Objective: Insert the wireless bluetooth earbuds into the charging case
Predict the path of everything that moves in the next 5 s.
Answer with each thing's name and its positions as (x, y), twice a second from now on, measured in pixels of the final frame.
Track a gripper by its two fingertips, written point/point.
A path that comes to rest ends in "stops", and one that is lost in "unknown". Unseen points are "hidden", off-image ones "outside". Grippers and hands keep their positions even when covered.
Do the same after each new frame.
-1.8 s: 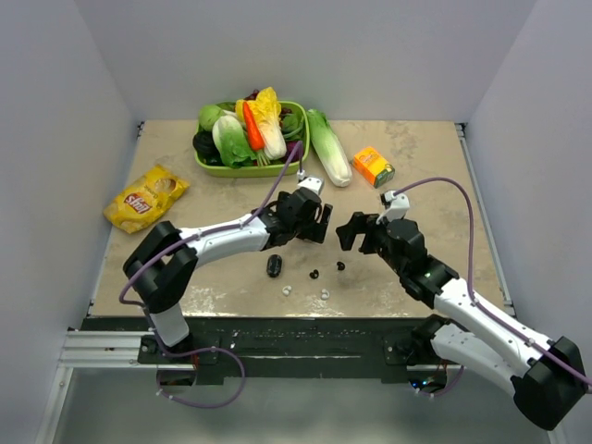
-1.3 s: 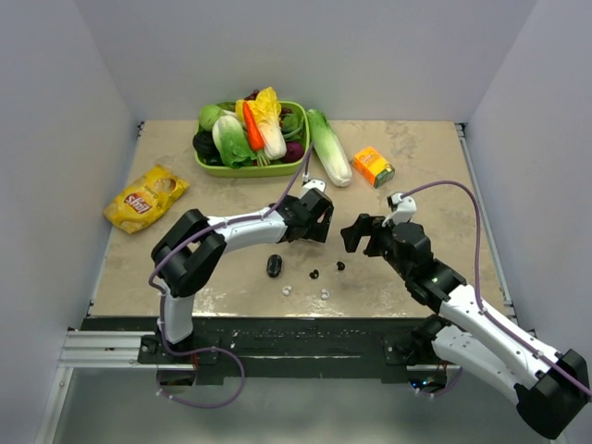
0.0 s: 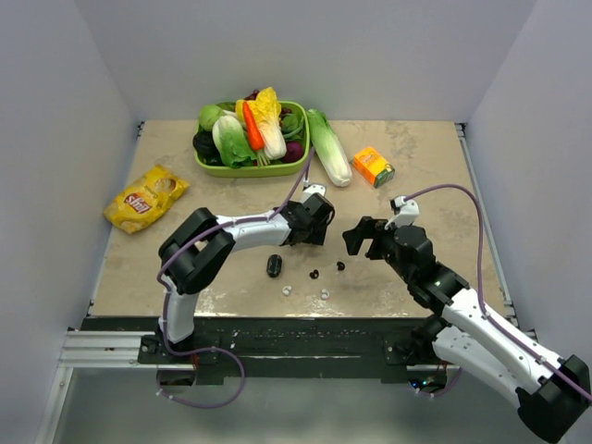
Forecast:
white charging case: hidden hidden (282, 268) (295, 267) (300, 268) (301, 266) (301, 262) (299, 259) stops
robot's left gripper: (294, 231)/(317, 236) (285, 215)/(308, 222) (276, 258)/(292, 276) (293, 255)/(305, 278) (299, 252)/(309, 277) (299, 250)/(309, 276) (298, 249)/(308, 275) (296, 246)/(307, 271) stops
robot's right gripper: (344, 233)/(373, 233) (342, 219)/(370, 219) (319, 222)/(346, 214) (299, 253)/(324, 239) (291, 258)/(315, 243) (294, 254)/(319, 241) (299, 249)/(325, 237) stops

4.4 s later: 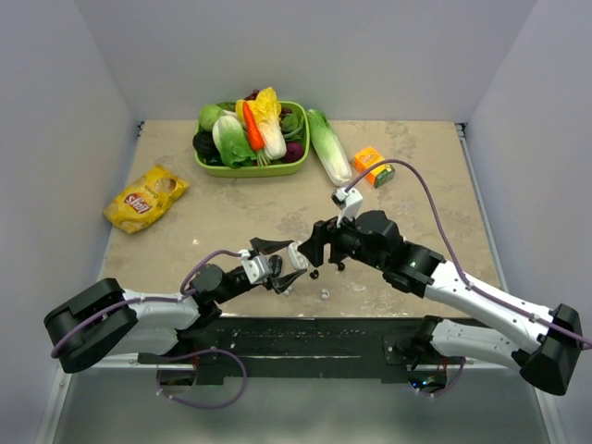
white charging case: (297, 255) (297, 255) (297, 255) (297, 254) (299, 253) (301, 248) (307, 240) (316, 232) (318, 237) (311, 241) (307, 243)
robot's left gripper: (294, 243)/(306, 268) (294, 243)/(307, 268) (294, 242)/(306, 268) (294, 242)/(307, 268) (294, 242)/(307, 268) (295, 238)/(308, 264) (288, 226)/(309, 257) (308, 218)/(324, 252) (310, 235)/(315, 264) (317, 241)/(320, 264) (319, 239)/(322, 262)
robot's right gripper: (299, 247)/(320, 236) (300, 250)/(320, 240) (300, 246)/(319, 236) (300, 248)/(311, 243) (302, 246)/(307, 243) (307, 241)/(307, 241) (309, 232)/(309, 231) (324, 217)/(325, 216) (320, 226)/(320, 225) (319, 232)/(319, 231) (318, 233)/(319, 232)

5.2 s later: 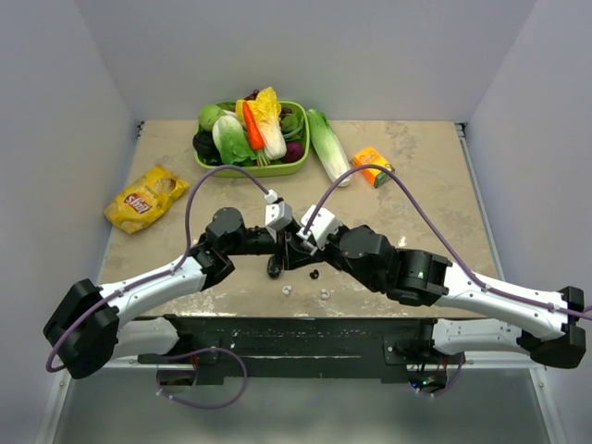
white charging case: (306, 242) (308, 243) (298, 245) (282, 246) (269, 245) stops
white earbud: (325, 294) (325, 294) (325, 294) hidden hidden hidden hidden hidden hidden hidden (322, 256)
robot's left gripper: (322, 245)/(323, 257) (322, 250)/(323, 258) (310, 250)/(311, 258) (285, 248)/(289, 256) (274, 245)/(279, 253) stops
robot's right gripper: (318, 233)/(318, 232) (318, 234)/(318, 233) (323, 226)/(347, 207) (325, 267)/(338, 261) (315, 291)/(325, 286) (322, 292)/(330, 289) (325, 294)/(333, 291) (320, 293)/(328, 290) (318, 291)/(323, 290) (320, 291)/(320, 291) (323, 257)/(324, 257)

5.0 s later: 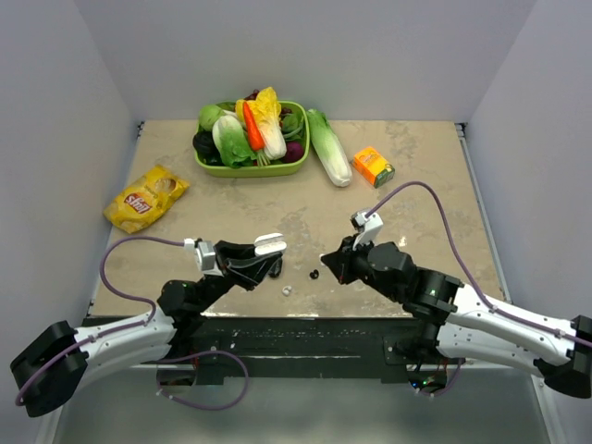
white charging case: (270, 244) (277, 248) (292, 270) (300, 276) (306, 276) (307, 279) (308, 282) (308, 283) (309, 282) (310, 280) (312, 275)
white earbud: (322, 256) (319, 241) (323, 251) (314, 270) (310, 278) (309, 280) (308, 281) (307, 281) (306, 281) (307, 279) (309, 276)
robot's left gripper: (276, 244)/(281, 252) (274, 241)/(278, 249) (298, 276)/(301, 283) (305, 283)/(306, 292) (314, 278)/(313, 289) (316, 281)/(315, 291) (317, 285)/(316, 295) (319, 287)/(317, 297) (318, 285)/(316, 295) (319, 284)/(317, 295) (320, 279)/(319, 289)
robot's right gripper: (323, 257)/(324, 257) (320, 241)/(320, 241) (326, 252)/(326, 251) (314, 272)/(314, 272) (313, 279)/(313, 278) (310, 279)/(310, 279) (308, 280)/(308, 280) (305, 279)/(305, 278) (307, 279)/(307, 278) (305, 279)/(305, 279) (305, 291)/(312, 266)

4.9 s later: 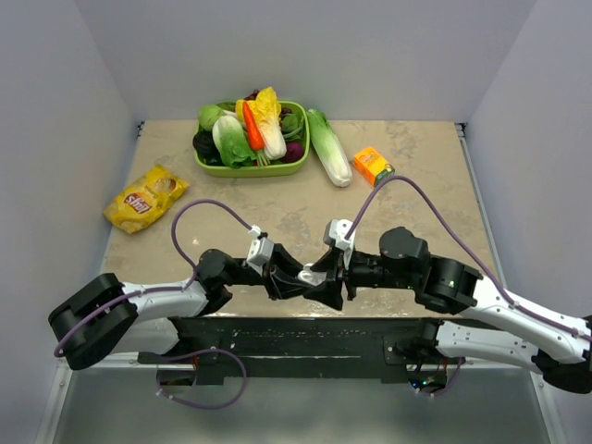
white charging case: (312, 275) (300, 274) (279, 268) (270, 263) (269, 263) (270, 263) (273, 263) stops
white earbud: (309, 276) (296, 276) (275, 271) (265, 268) (264, 267) (265, 267) (267, 267) stops
white earbud: hidden hidden (287, 290) (287, 290) (287, 290) (287, 292) (288, 294) (289, 295) (300, 279) (322, 248) (327, 242)
robot's left gripper: (320, 279)/(319, 289) (309, 280)/(308, 290) (280, 263)/(282, 274) (278, 261)/(280, 272) stops
robot's right gripper: (304, 292)/(310, 268) (331, 247)/(348, 233) (298, 294)/(308, 286) (285, 281)/(287, 279) (282, 280)/(287, 277) (285, 284)/(289, 281) (286, 291)/(290, 288) (288, 291)/(288, 291) (296, 278)/(296, 278) (329, 240)/(329, 240) (329, 240)/(332, 241)

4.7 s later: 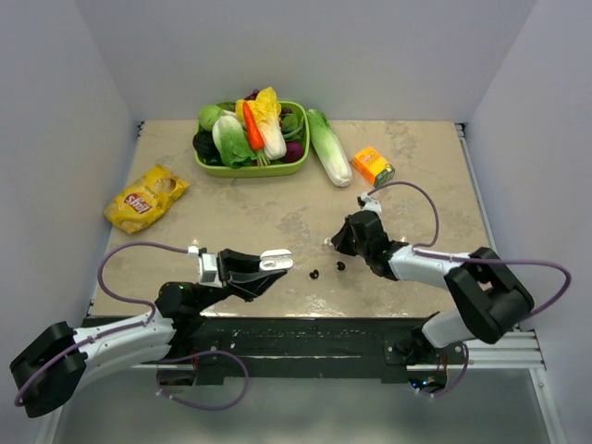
white earbud: (328, 241) (327, 242) (327, 242) (327, 242) (325, 243) (317, 250) hidden hidden hidden hidden hidden
robot's right gripper: (332, 239)/(332, 239) (325, 238)/(336, 241) (339, 235)/(339, 235) (335, 237)/(335, 237) (332, 242)/(332, 242) (327, 249)/(328, 249) (311, 245)/(319, 241) (301, 259)/(311, 252) (304, 262)/(314, 255) (305, 261)/(316, 254) (304, 256)/(316, 249)

